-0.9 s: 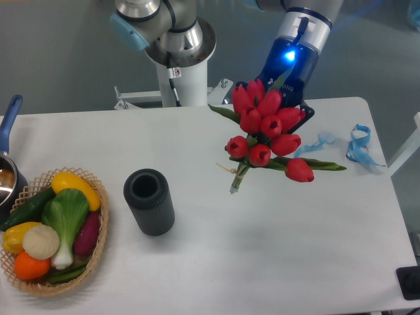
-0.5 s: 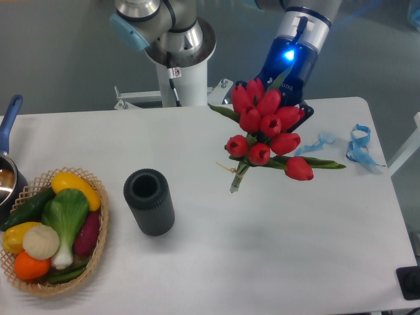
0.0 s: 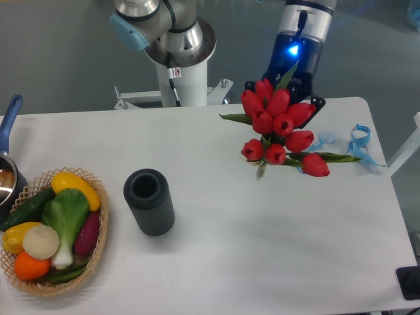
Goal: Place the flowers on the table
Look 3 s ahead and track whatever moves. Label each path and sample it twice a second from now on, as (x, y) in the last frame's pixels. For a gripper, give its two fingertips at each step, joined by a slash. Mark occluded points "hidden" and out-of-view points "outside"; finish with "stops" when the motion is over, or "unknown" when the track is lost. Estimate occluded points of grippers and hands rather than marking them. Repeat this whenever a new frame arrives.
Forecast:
red tulip bouquet: (280, 131) (287, 136) (270, 176) (261, 205) (256, 214) (254, 219) (254, 219)
gripper: (278, 149)/(262, 145) (294, 142)/(279, 140) (281, 165)/(269, 161) (269, 199)/(259, 193) (280, 209)/(252, 190) (308, 175)/(277, 156) (325, 163)/(287, 146)

